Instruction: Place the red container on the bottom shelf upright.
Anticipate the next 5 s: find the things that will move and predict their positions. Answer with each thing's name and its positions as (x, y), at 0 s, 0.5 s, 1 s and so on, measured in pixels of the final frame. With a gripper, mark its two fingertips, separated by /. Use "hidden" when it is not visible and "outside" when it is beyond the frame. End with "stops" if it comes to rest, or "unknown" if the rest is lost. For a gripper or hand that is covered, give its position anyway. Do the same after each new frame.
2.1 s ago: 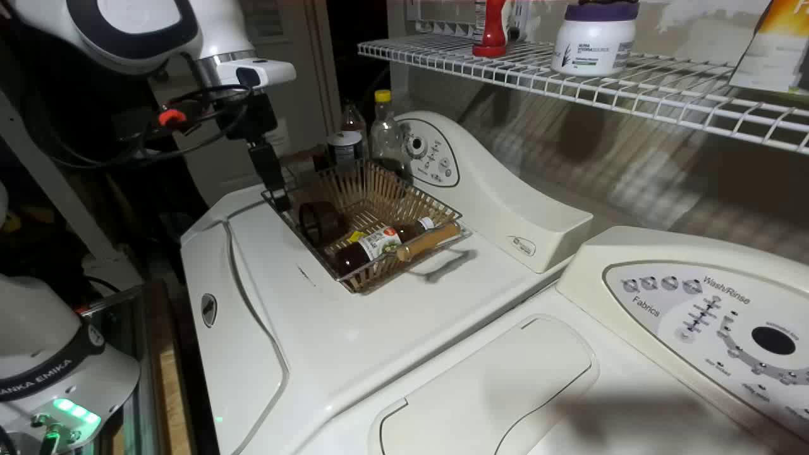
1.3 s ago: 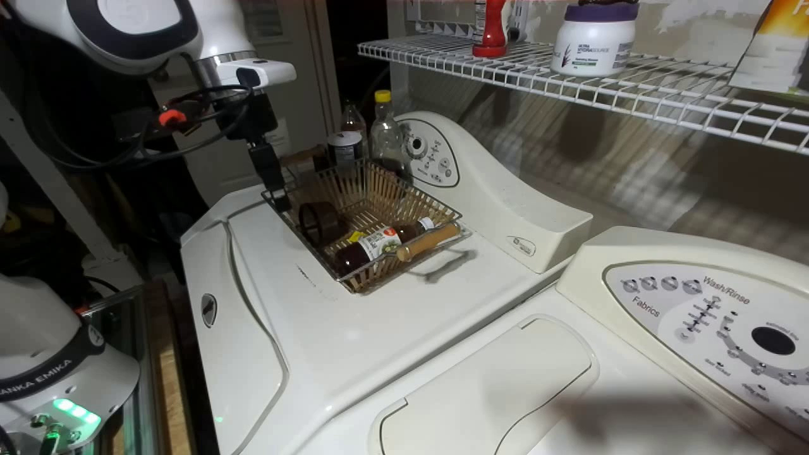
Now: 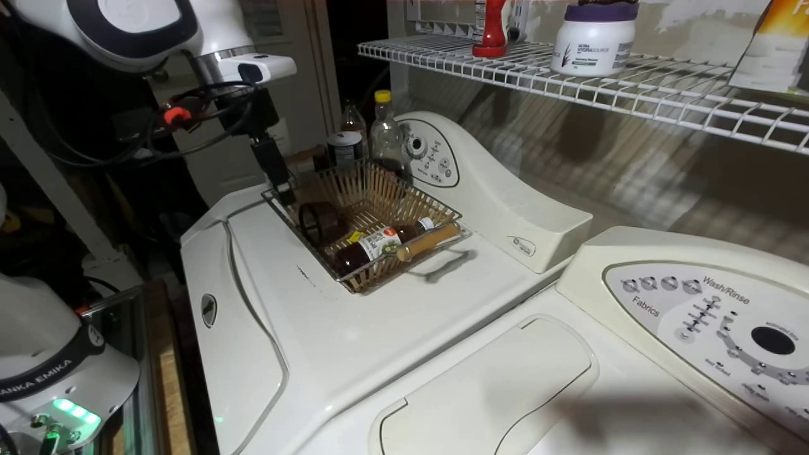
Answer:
gripper: (290, 204)/(282, 191) (297, 184)/(286, 173) (312, 153)/(295, 146) (353, 67)/(329, 69) (398, 24)/(370, 30) (401, 24)/(373, 29) (420, 10)/(390, 16) (462, 7)/(430, 14) (483, 10)/(450, 15) (499, 11)/(465, 17) (500, 21)/(475, 25)

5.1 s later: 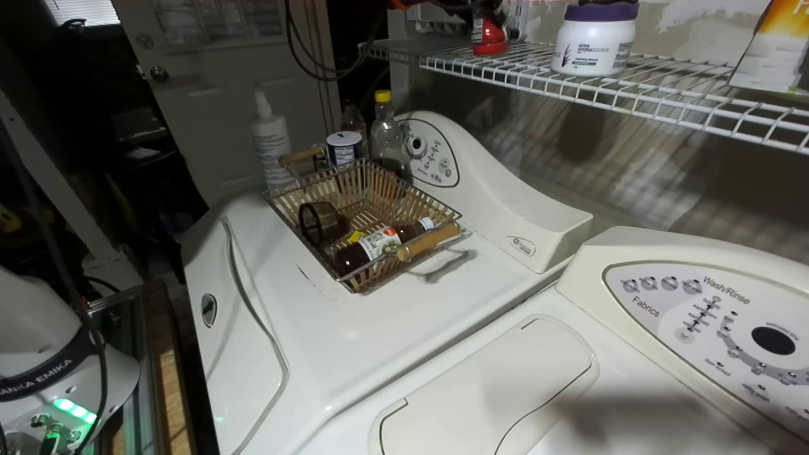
red bottle with red cap: (487, 19) (483, 17) (480, 18) (478, 24) (473, 31) stops
gripper: (500, 21)/(477, 25) (500, 15)/(477, 26) (498, 6)/(474, 28) (496, 10)/(474, 37) (492, 6)/(460, 46) outside/(459, 36) outside outside outside outside outside/(459, 1)

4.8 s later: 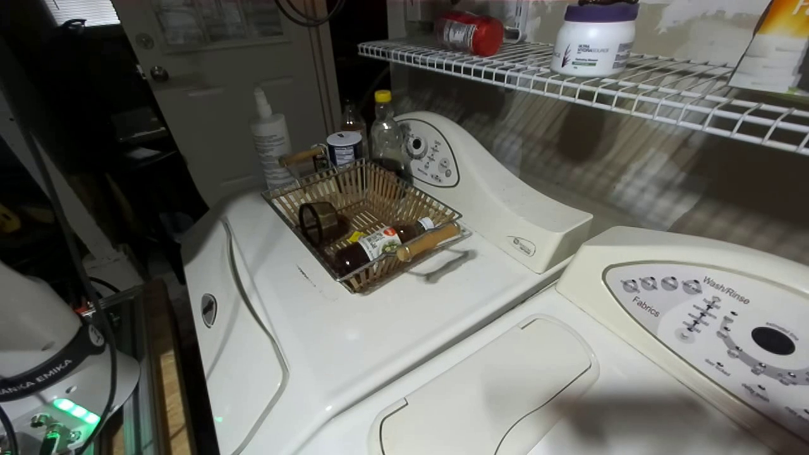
gripper: outside (468, 10)/(459, 7) (458, 25)/(463, 9) (471, 4)/outside (486, 7)/outside (480, 20)/outside (471, 35)/(488, 13) (470, 39)/(490, 16) (471, 44)/(494, 19) (479, 44)/(497, 22) (483, 32)/(496, 12)

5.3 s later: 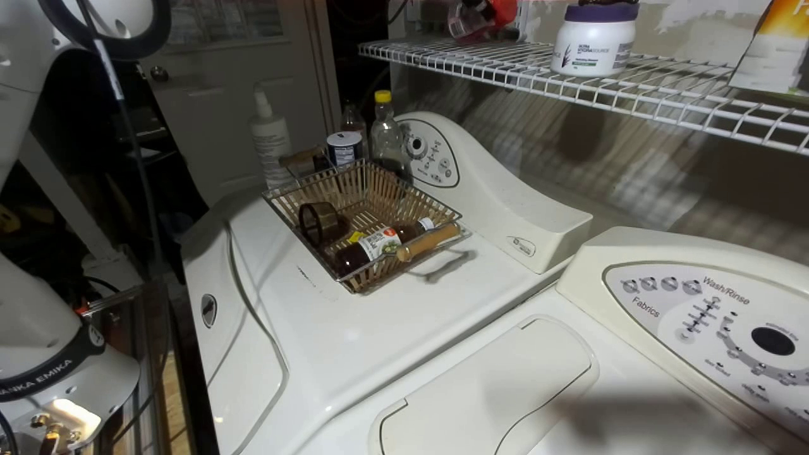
red bottle with red cap: (482, 15) (483, 7) (478, 5) (473, 5) (469, 7) (461, 8) (446, 3) (465, 1) (484, 3) (489, 8) (485, 14)
gripper: (491, 14)/outside outside outside outside outside outside outside outside outside outside outside

